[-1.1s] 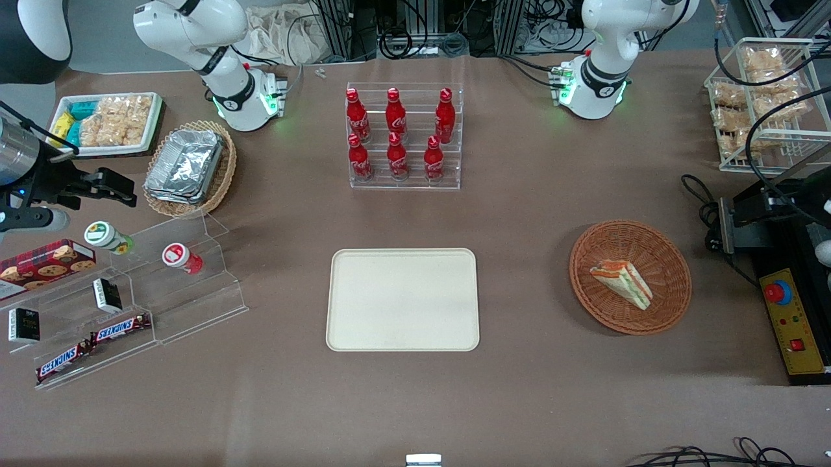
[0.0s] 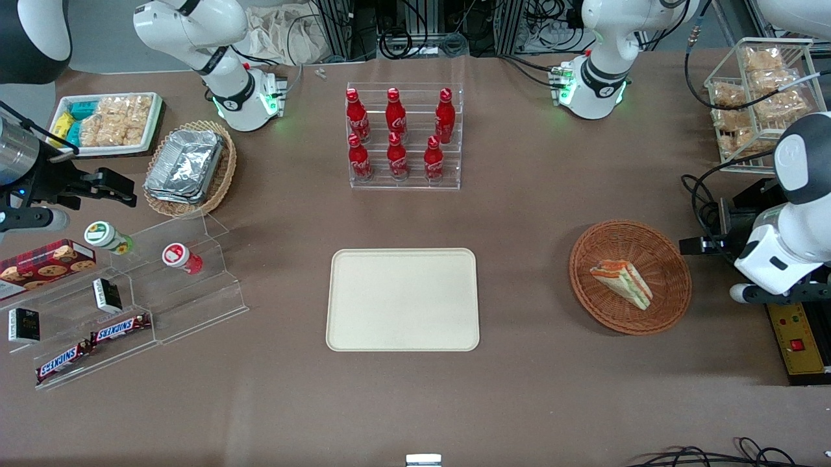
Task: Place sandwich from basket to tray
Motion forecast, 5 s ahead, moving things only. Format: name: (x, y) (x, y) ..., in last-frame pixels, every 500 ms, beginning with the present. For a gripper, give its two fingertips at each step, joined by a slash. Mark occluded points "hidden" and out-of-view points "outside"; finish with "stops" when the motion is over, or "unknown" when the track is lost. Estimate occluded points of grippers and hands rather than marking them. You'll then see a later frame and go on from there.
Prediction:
wrapped triangular sandwich: (623, 282) (623, 282) (623, 282) (623, 282) (623, 282) (624, 277) (632, 263) (626, 249) (528, 263) (469, 284) hidden
gripper: (683, 255)/(730, 253) (660, 256)/(702, 249) (636, 284)/(665, 264) (625, 290)/(648, 267) (623, 293)/(642, 271) (627, 288)/(635, 277) (640, 269)/(646, 262) (632, 249)/(638, 245) (513, 260)/(520, 260) (457, 281)/(463, 281) (454, 287)/(464, 287)

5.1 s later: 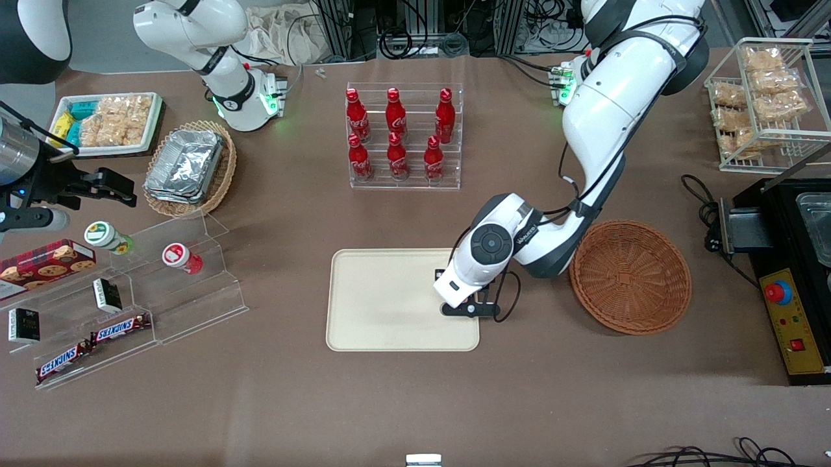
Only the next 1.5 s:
gripper: (452, 287)/(466, 287) (453, 280)/(489, 278) (508, 243)/(553, 242) (604, 227)/(656, 231)

